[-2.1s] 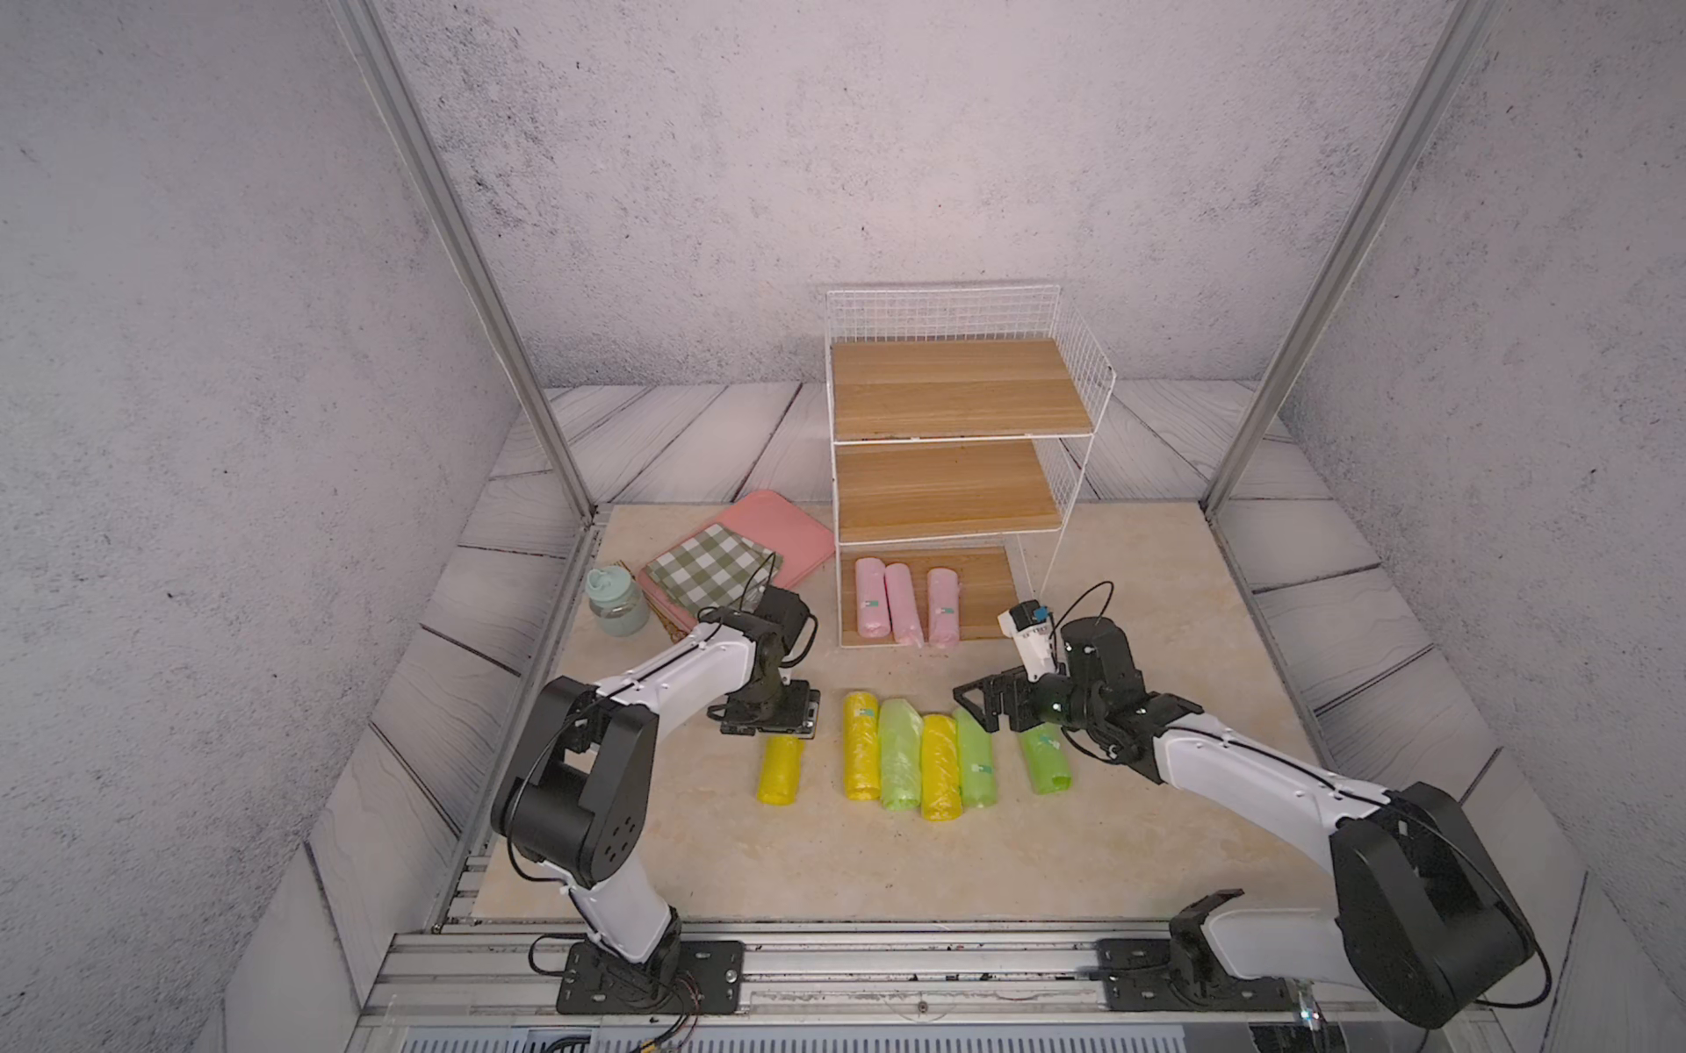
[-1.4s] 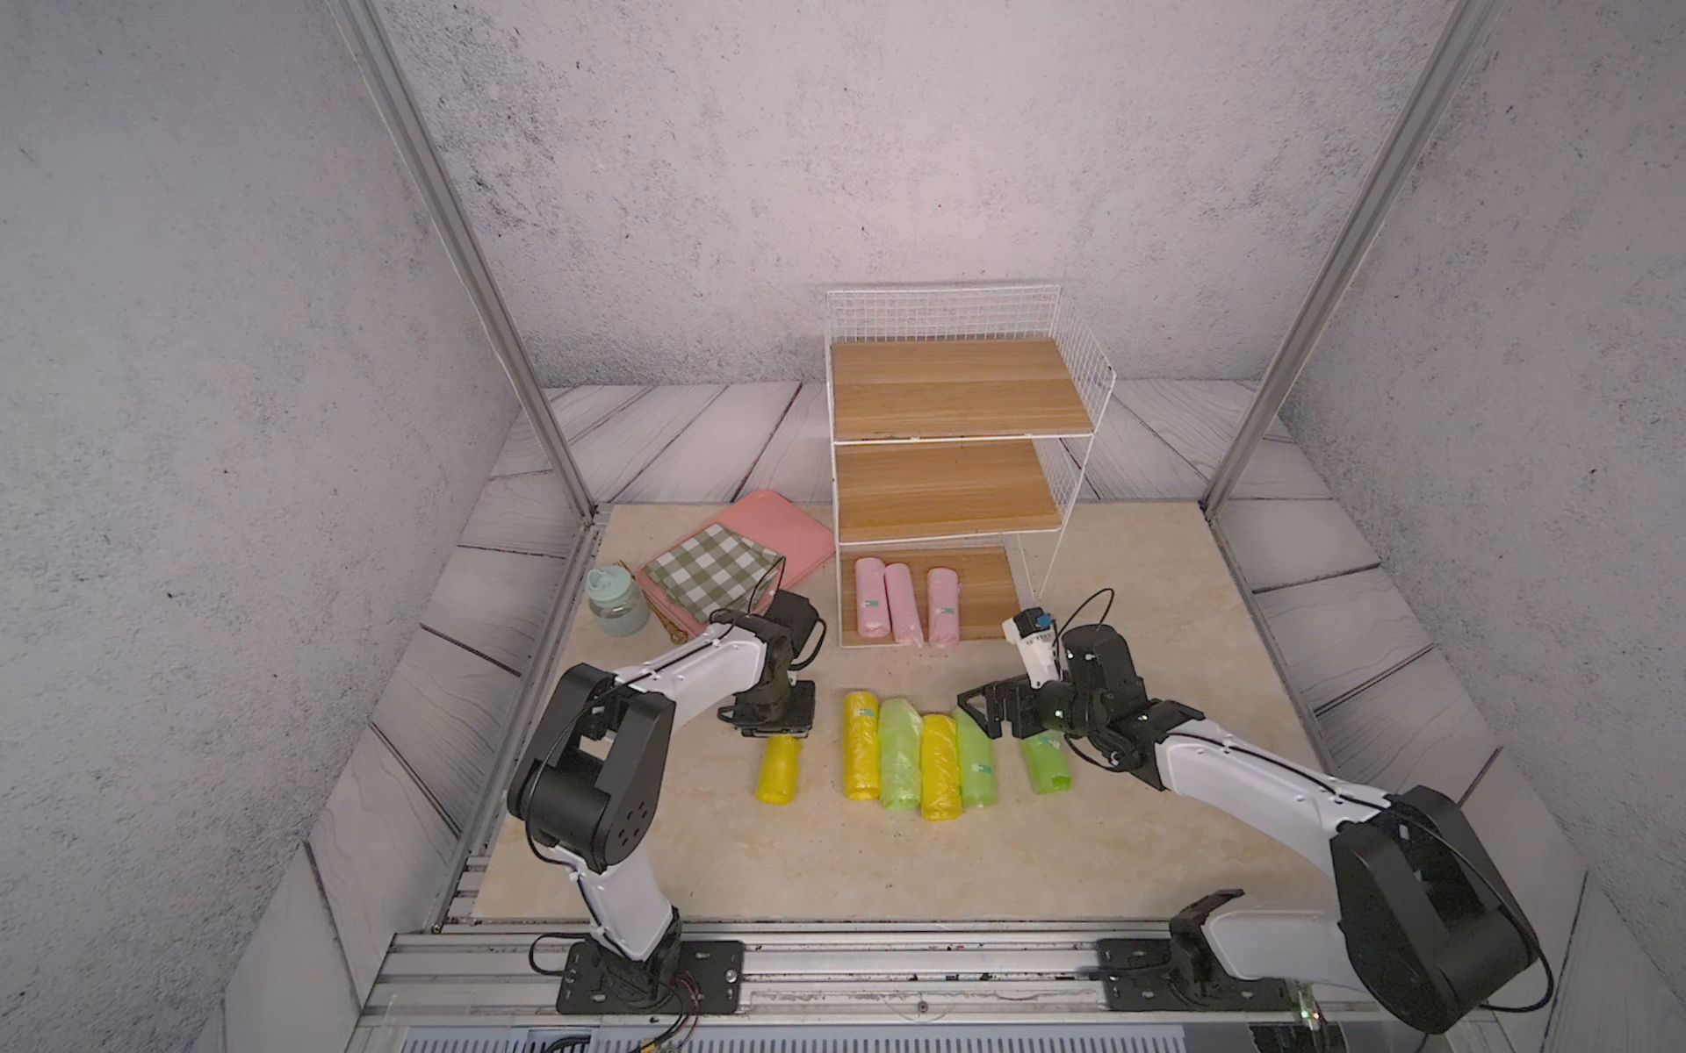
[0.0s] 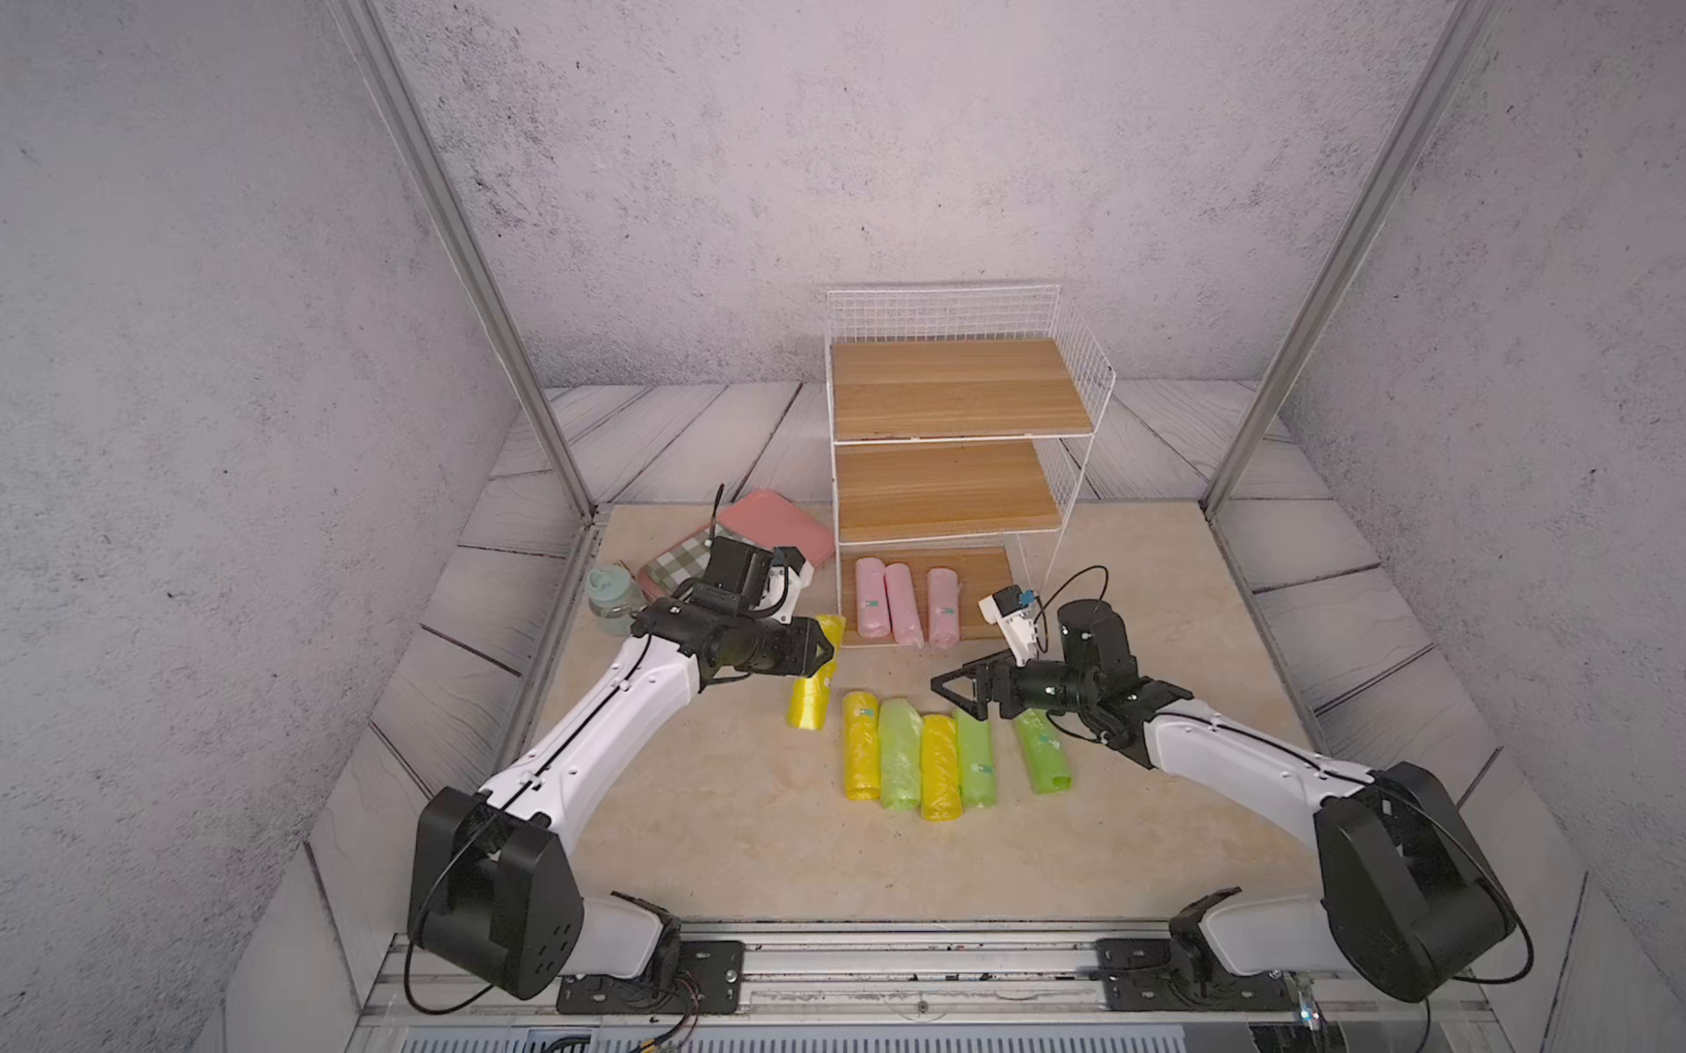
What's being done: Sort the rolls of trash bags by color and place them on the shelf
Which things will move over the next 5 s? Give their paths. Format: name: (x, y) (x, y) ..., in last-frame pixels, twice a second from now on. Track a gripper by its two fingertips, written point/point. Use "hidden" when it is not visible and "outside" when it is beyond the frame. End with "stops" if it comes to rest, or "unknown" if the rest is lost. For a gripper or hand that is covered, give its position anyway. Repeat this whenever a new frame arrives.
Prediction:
yellow trash bag roll: (817, 671) (837, 636) (854, 614) (865, 604) (867, 609) (869, 615) (881, 609) (892, 555) (898, 514) (886, 498) (870, 495)
robot's left gripper: (810, 651)/(830, 653) (830, 610)/(849, 613) (853, 591)/(869, 593) (862, 582)/(876, 585) (864, 584)/(878, 587) (864, 589)/(883, 592) (842, 583)/(886, 593) (819, 587)/(869, 601) (807, 594)/(861, 609) (796, 604)/(852, 619) (790, 617)/(848, 632)
robot's right gripper: (933, 684)/(963, 671) (914, 666)/(934, 652) (886, 658)/(899, 640) (868, 653)/(876, 633) (864, 644)/(869, 635) (868, 649)/(873, 641) (880, 643)/(887, 636) (891, 581)/(897, 579) (890, 538)/(896, 543) (881, 505)/(887, 513) (872, 496)/(879, 505)

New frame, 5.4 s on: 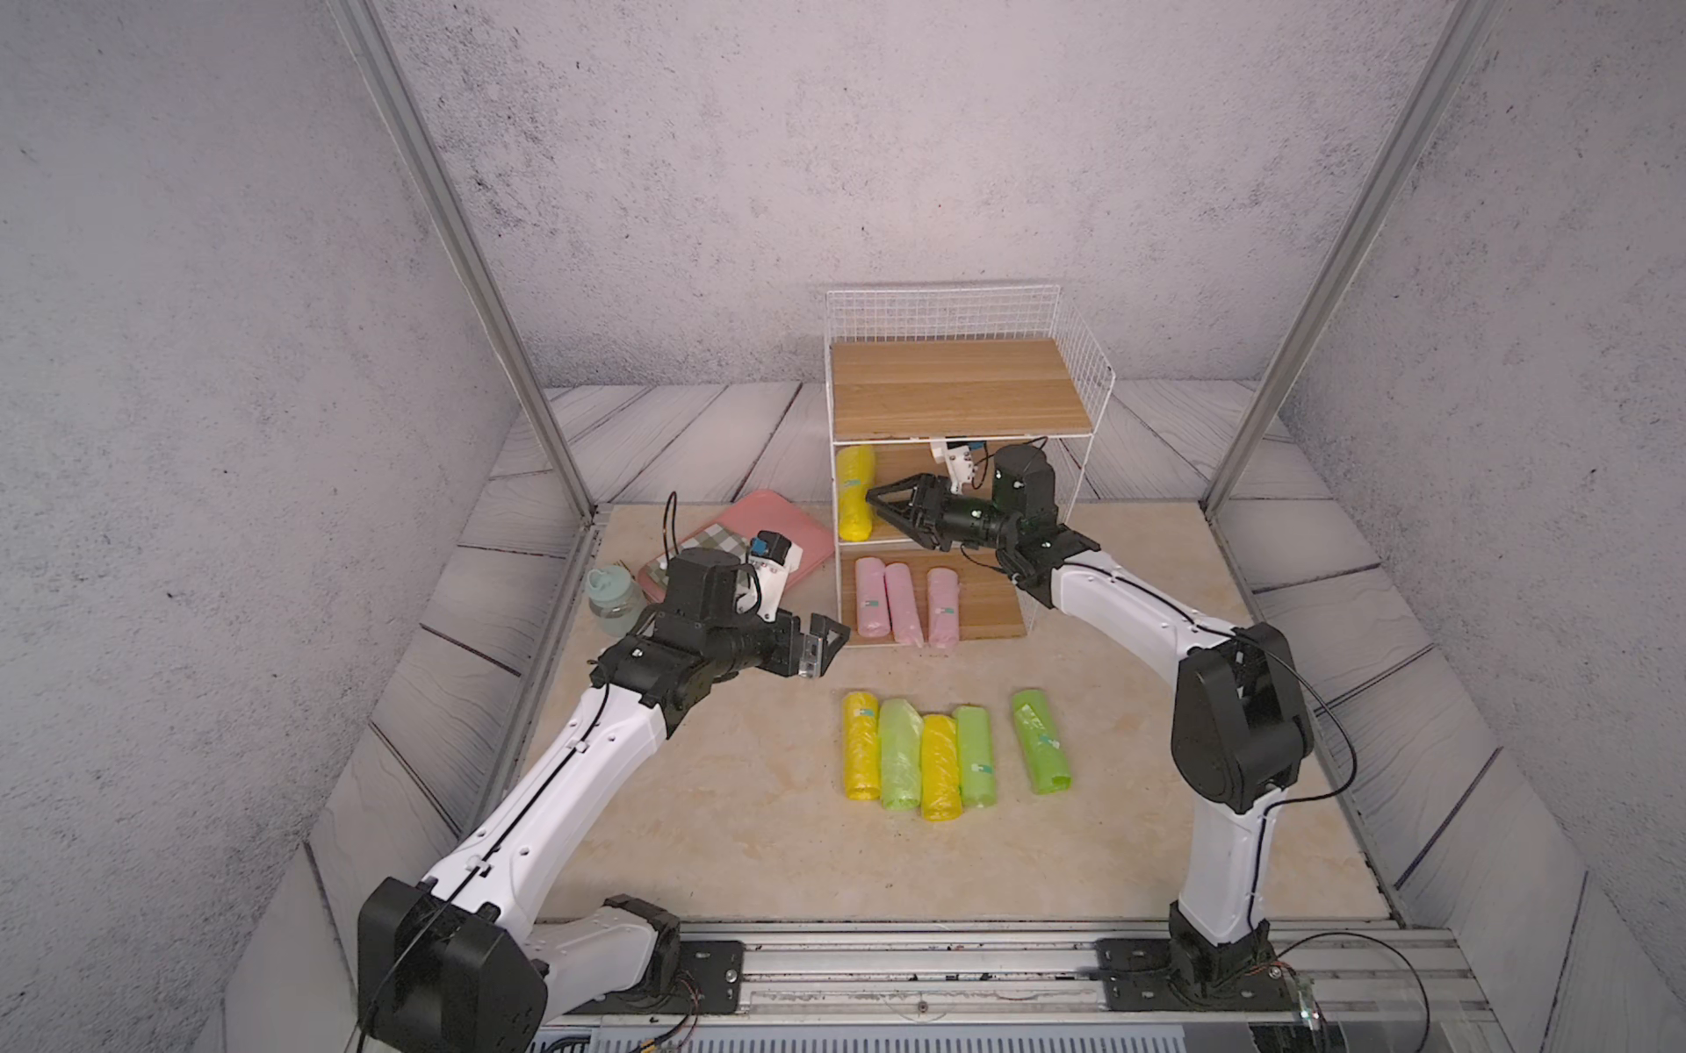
robot's left gripper: (790, 618)/(847, 633) (789, 619)/(847, 635) (792, 619)/(848, 635) (796, 628)/(851, 644) (802, 651)/(860, 670) (802, 686)/(864, 700) (813, 713)/(872, 722) (822, 721)/(870, 728) (798, 718)/(847, 729) (811, 696)/(863, 703) (821, 716)/(869, 721)
robot's right gripper: (868, 494)/(878, 509) (868, 502)/(881, 516) (882, 531)/(900, 538) (901, 573)/(925, 570) (925, 623)/(965, 608) (952, 671)/(998, 655) (968, 699)/(1018, 687) stops

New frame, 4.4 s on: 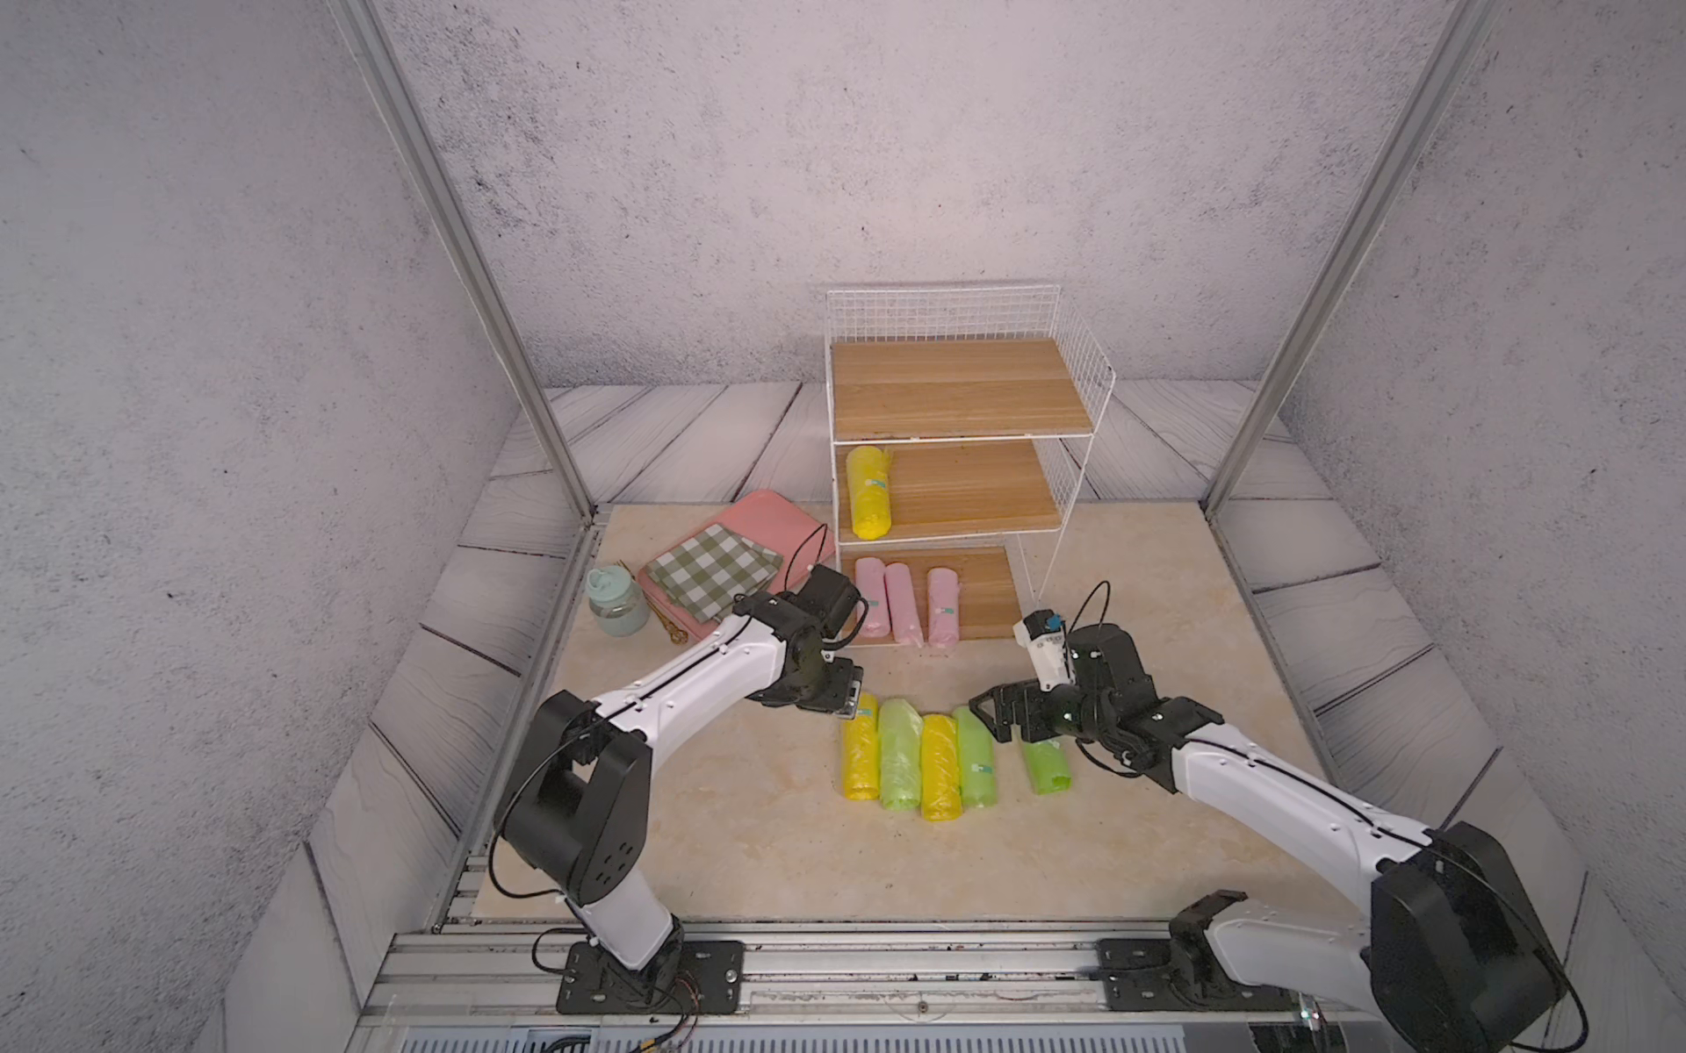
yellow trash bag roll: (861, 745) (861, 745) (860, 745) (848, 747) (841, 741) (839, 721) (839, 687) (849, 653) (866, 623) (879, 611) (885, 611)
robot's left gripper: (797, 700)/(849, 708) (820, 711)/(869, 716) (827, 723)/(874, 728) (827, 730)/(872, 736) (831, 729)/(859, 734) (832, 703)/(860, 707) (828, 665)/(854, 667) (843, 640)/(866, 642) (859, 599)/(880, 603) (875, 587)/(893, 590) (882, 586)/(899, 589)
robot's right gripper: (973, 704)/(1025, 694) (973, 707)/(1026, 697) (978, 705)/(1031, 696) (979, 707)/(1032, 698) (979, 707)/(1031, 698) (972, 709)/(1022, 699) (954, 694)/(999, 684) (938, 679)/(971, 671) (926, 654)/(946, 650) (904, 652)/(916, 648) (892, 648)/(898, 643)

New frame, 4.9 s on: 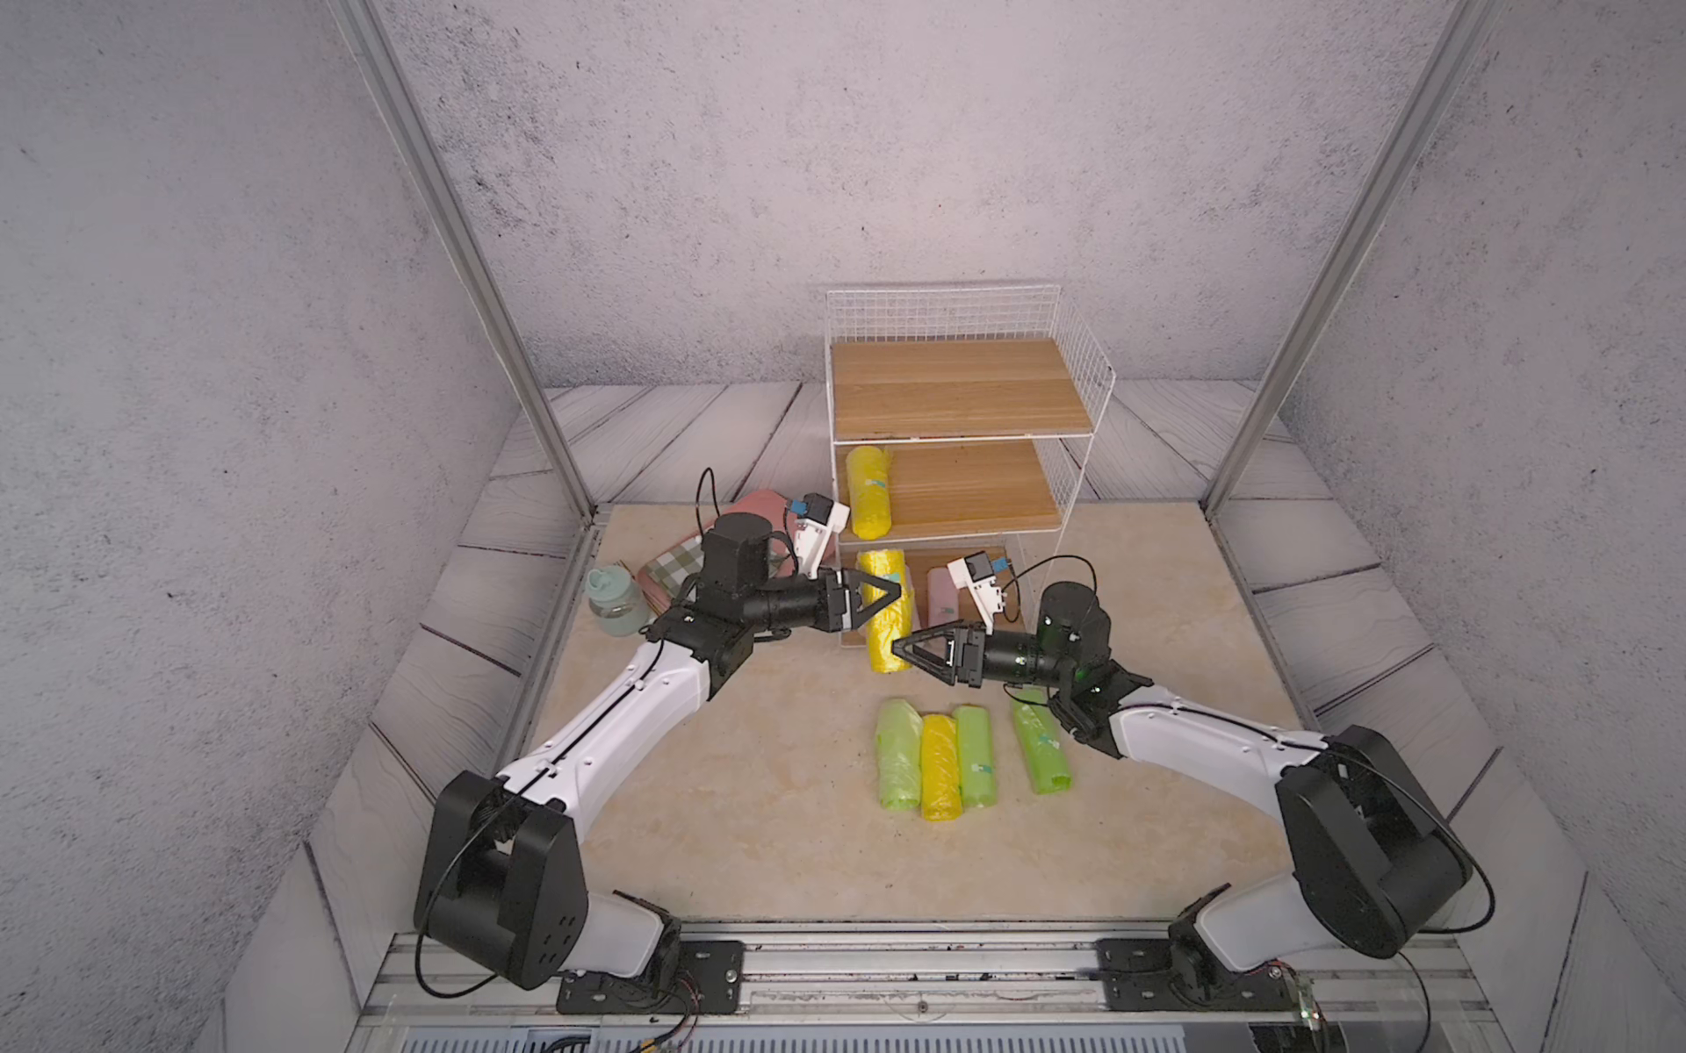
yellow trash bag roll: (885, 611) (885, 611) (888, 611) (899, 595) (939, 531) (936, 501) (922, 484) stops
robot's left gripper: (881, 586)/(898, 589) (884, 587)/(900, 589) (884, 590)/(900, 592) (862, 585)/(903, 594) (844, 587)/(888, 600) (838, 601)/(883, 614) (833, 607)/(880, 621) stops
robot's right gripper: (893, 648)/(900, 643) (890, 647)/(895, 644) (891, 649)/(894, 647) (901, 640)/(905, 638) (942, 571)/(948, 572) (933, 530)/(941, 533) (922, 506)/(928, 511) (916, 497)/(928, 508) (912, 495)/(930, 508) (921, 504)/(947, 515) (936, 556)/(969, 559)

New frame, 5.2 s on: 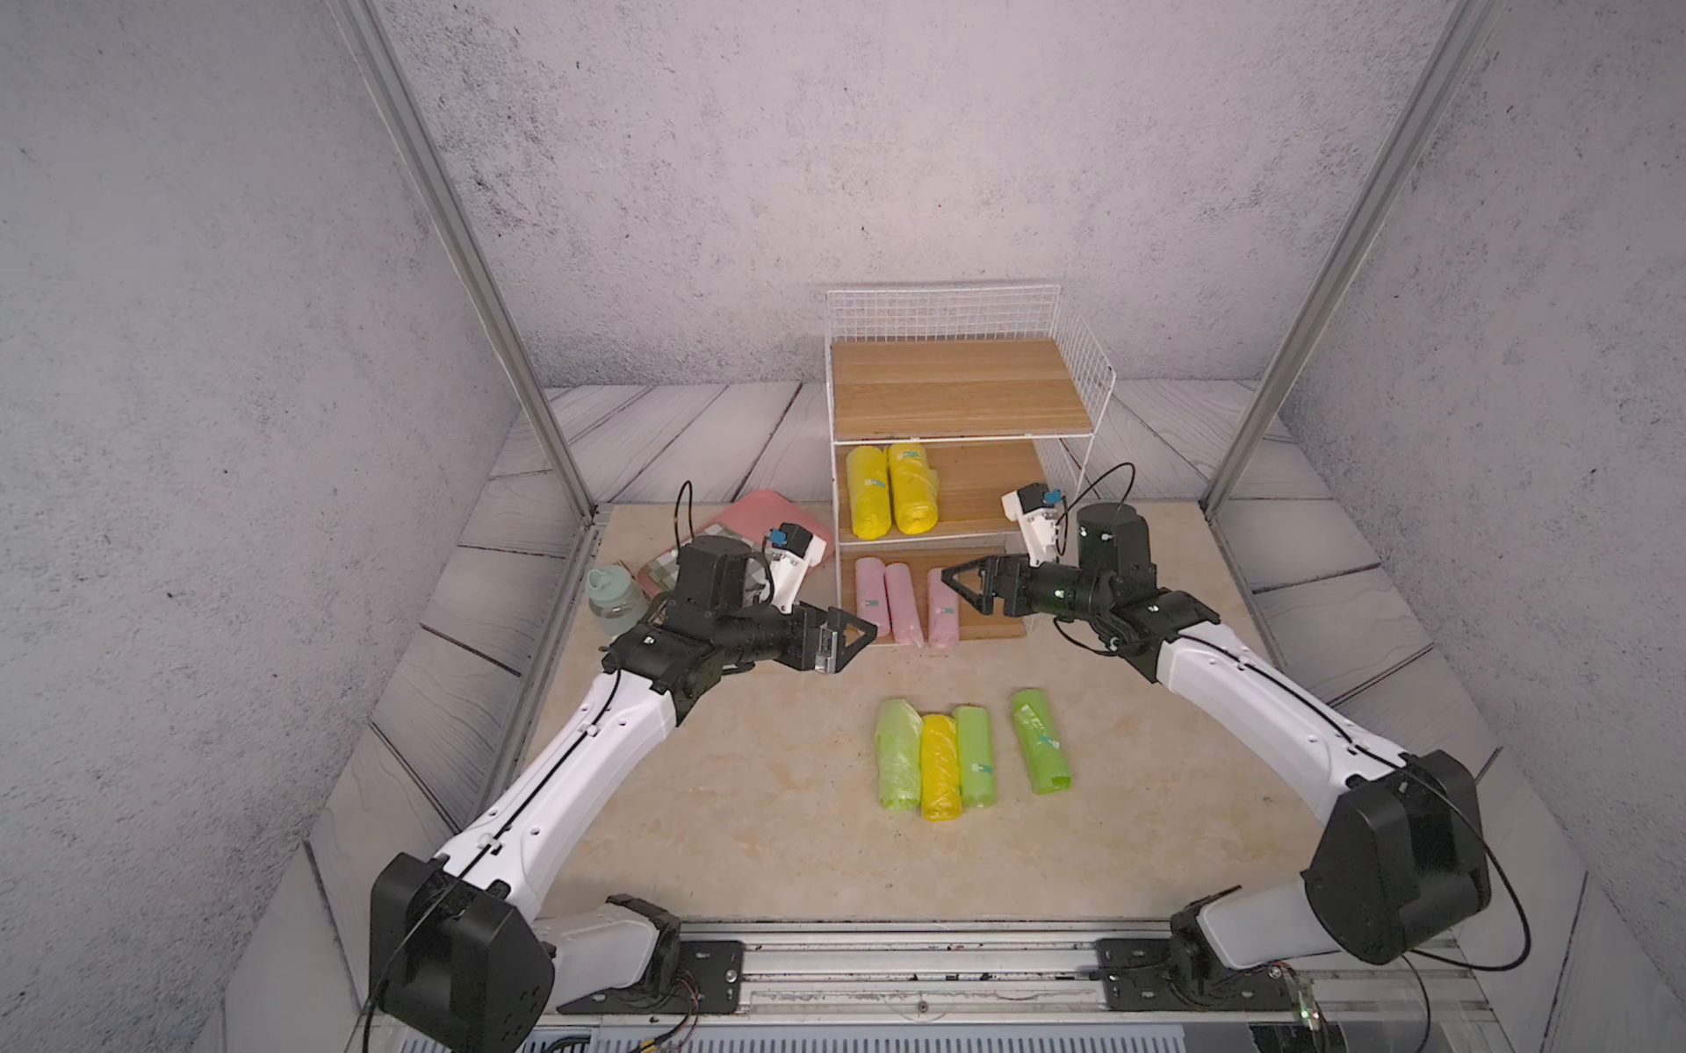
robot's left gripper: (826, 617)/(876, 632) (865, 653)/(918, 676) (880, 697)/(941, 712) (907, 730)/(964, 744) (915, 737)/(964, 752) (917, 745)/(964, 760) (914, 749)/(957, 763) (921, 749)/(950, 758) (927, 737)/(953, 743) (927, 734)/(956, 739) (921, 727)/(969, 735)
robot's right gripper: (944, 574)/(979, 571) (971, 631)/(1014, 615) (1001, 703)/(1049, 687) (1021, 729)/(1073, 728) stops

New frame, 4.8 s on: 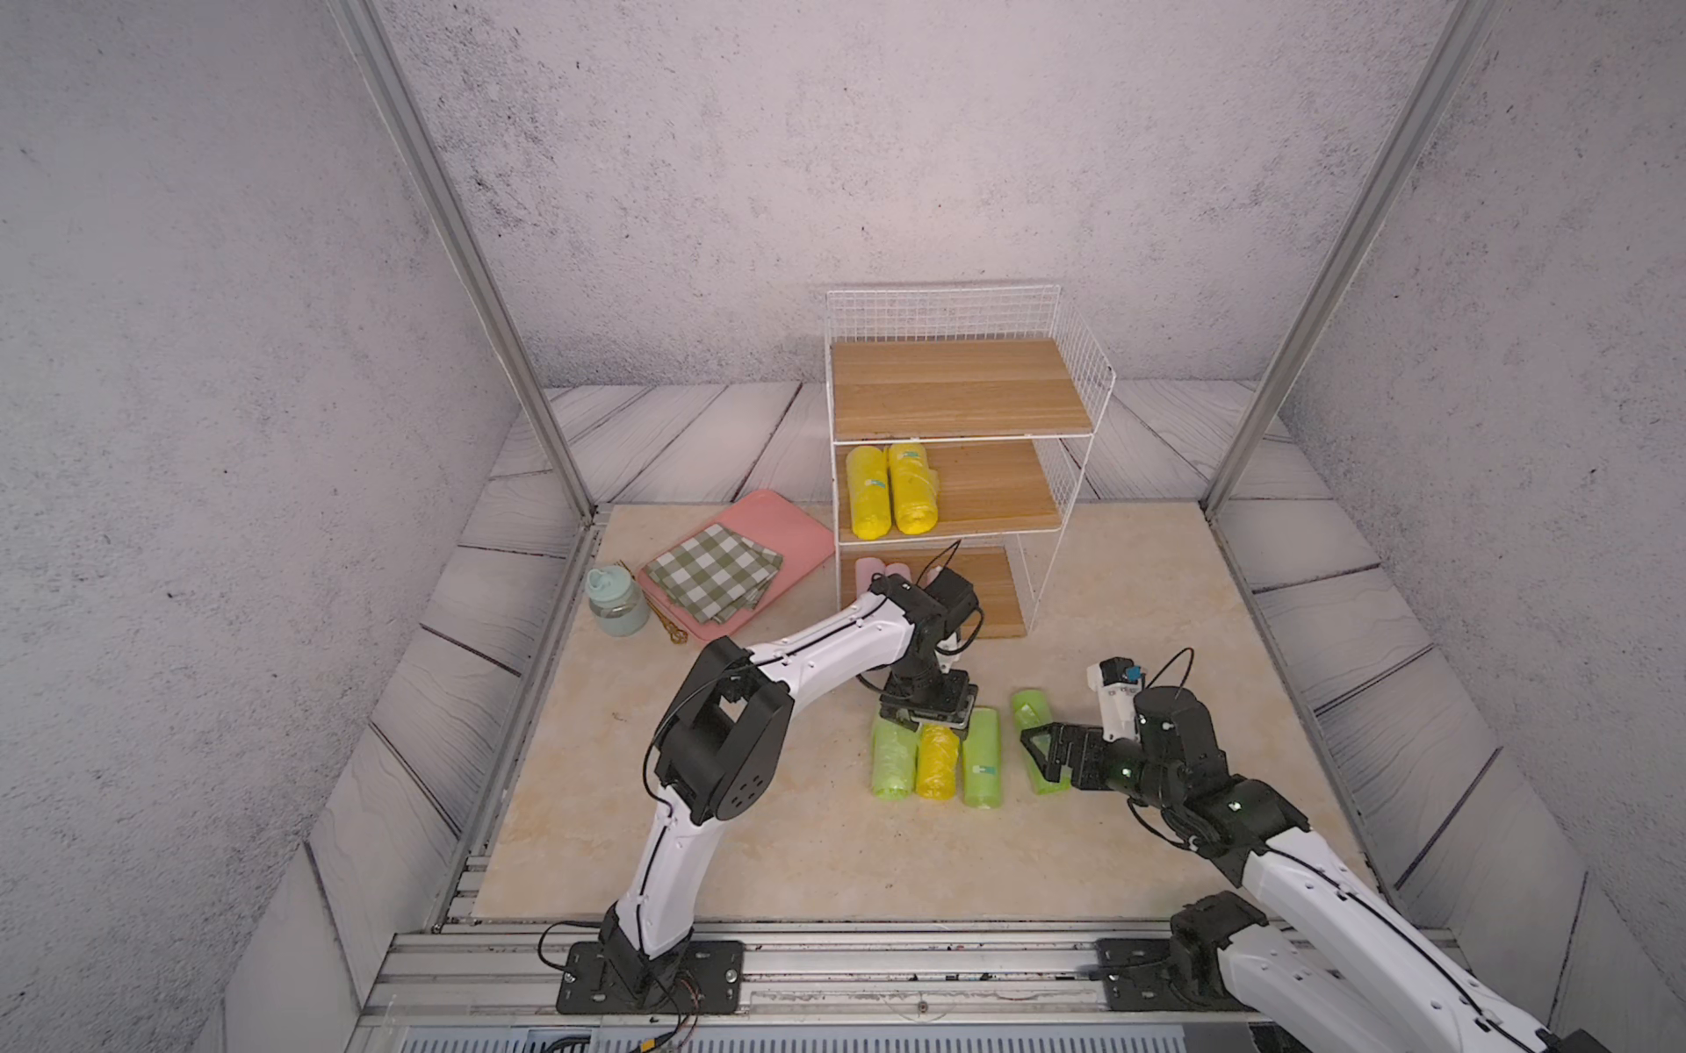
yellow trash bag roll: (938, 745) (938, 745) (938, 747) (939, 746) (946, 737) (947, 686) (953, 643) (962, 619) (967, 607) (966, 600) (964, 573)
robot's left gripper: (918, 728)/(966, 737) (924, 727)/(967, 735) (924, 736)/(963, 743) (933, 738)/(960, 743) (942, 729)/(967, 734) (947, 672)/(970, 674) (946, 628)/(963, 632) (957, 601)/(972, 608) (963, 588)/(976, 595) (963, 585)/(976, 591) (929, 568)/(961, 586)
robot's right gripper: (1025, 735)/(1079, 740) (1024, 734)/(1078, 739) (1021, 732)/(1074, 737) (1018, 733)/(1071, 738) (1018, 732)/(1071, 737) (1005, 721)/(1052, 722) (982, 688)/(1003, 675) (969, 654)/(981, 643) (961, 641)/(970, 632) (960, 639)/(966, 634) (958, 609)/(966, 606)

